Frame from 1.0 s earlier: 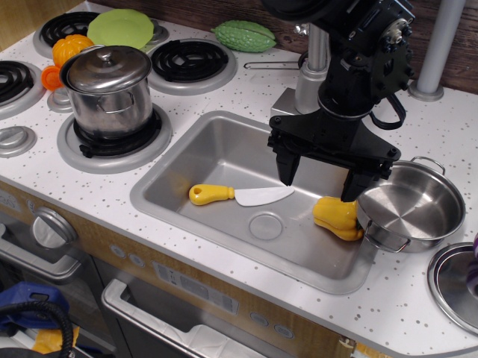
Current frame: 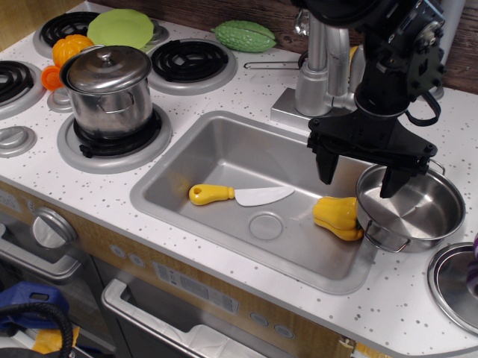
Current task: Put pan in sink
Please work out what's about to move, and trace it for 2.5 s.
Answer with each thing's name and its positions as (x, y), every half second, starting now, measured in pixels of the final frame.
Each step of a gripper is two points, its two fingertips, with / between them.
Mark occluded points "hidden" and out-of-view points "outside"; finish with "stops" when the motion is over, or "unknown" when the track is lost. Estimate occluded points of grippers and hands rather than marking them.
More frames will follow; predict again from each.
shallow steel pan: (410, 205) (407, 206) (401, 207) (368, 208) (297, 201) (240, 213)
black robot gripper: (327, 183)/(385, 197) (330, 192)/(374, 202) (332, 206)/(355, 210) (312, 199)/(325, 202) (249, 182)/(259, 189) (209, 177)/(223, 187)

